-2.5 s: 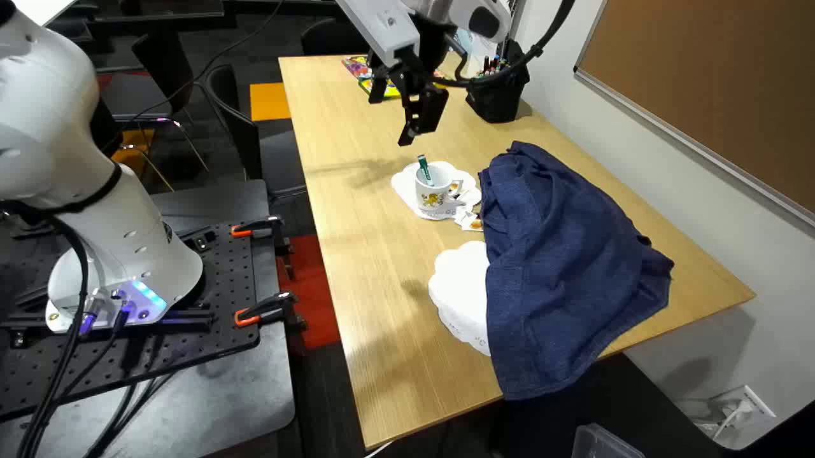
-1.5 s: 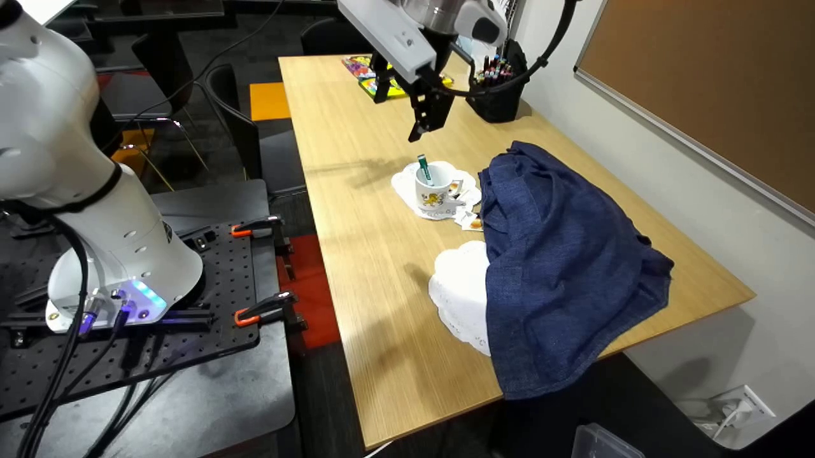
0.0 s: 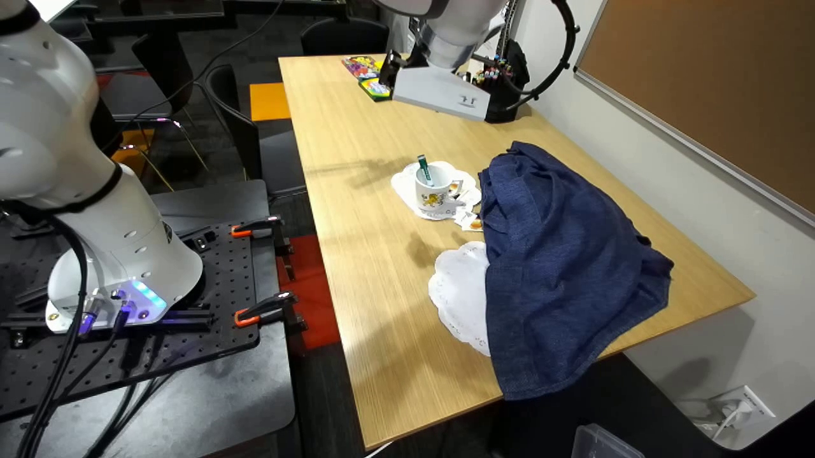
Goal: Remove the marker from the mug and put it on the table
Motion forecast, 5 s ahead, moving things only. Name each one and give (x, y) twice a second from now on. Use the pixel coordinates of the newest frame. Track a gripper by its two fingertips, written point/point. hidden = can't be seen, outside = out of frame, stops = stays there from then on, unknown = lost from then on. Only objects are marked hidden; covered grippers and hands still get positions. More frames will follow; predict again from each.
gripper: (437, 108)/(394, 98) (439, 92)/(398, 95) (433, 104)/(395, 110) (435, 131)/(399, 137) (436, 136)/(400, 142) (439, 148)/(410, 154) (435, 157)/(418, 160) (437, 163)/(418, 167) (437, 168)/(419, 172) stops

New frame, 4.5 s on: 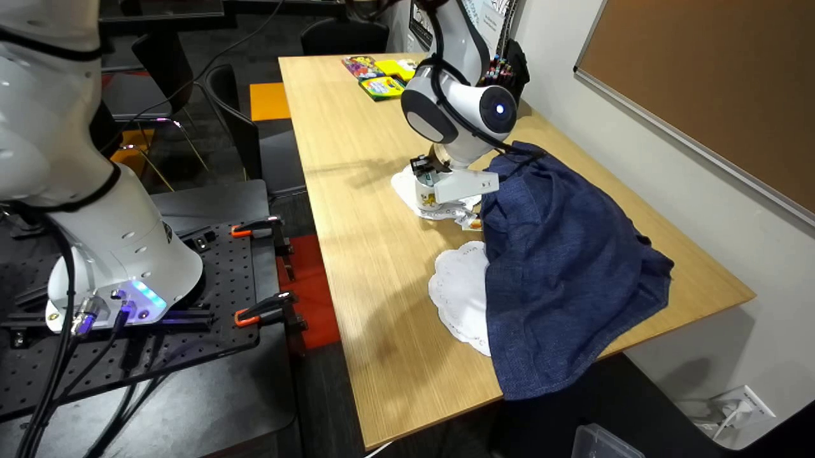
green and white marker: (429, 179) (431, 181) (432, 172) (422, 159) (415, 158) (418, 165) (415, 170) (410, 183) (404, 197) (399, 214) (397, 233)
gripper: (437, 171)/(419, 175) (432, 171)/(425, 173) (434, 162)/(427, 164) (423, 141)/(415, 142) (419, 138)/(409, 138) (425, 149)/(415, 148) (424, 154)/(414, 152) (430, 171)/(422, 166) (421, 191)/(415, 185) (416, 211)/(411, 204) (411, 233)/(407, 226)

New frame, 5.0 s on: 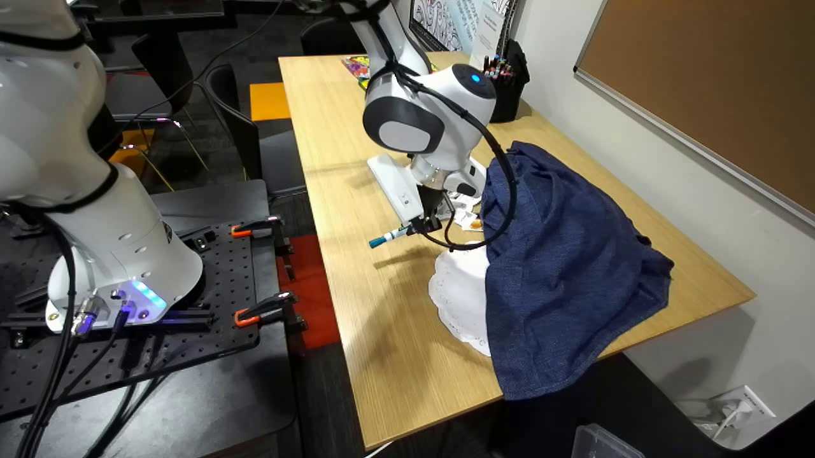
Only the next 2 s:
green and white marker: (397, 233) (401, 246) (405, 257) (404, 258) (400, 251)
gripper: (411, 233)/(407, 226) (414, 244)/(407, 232) (429, 245)/(411, 216) (439, 219)/(417, 186) (436, 204)/(411, 171)

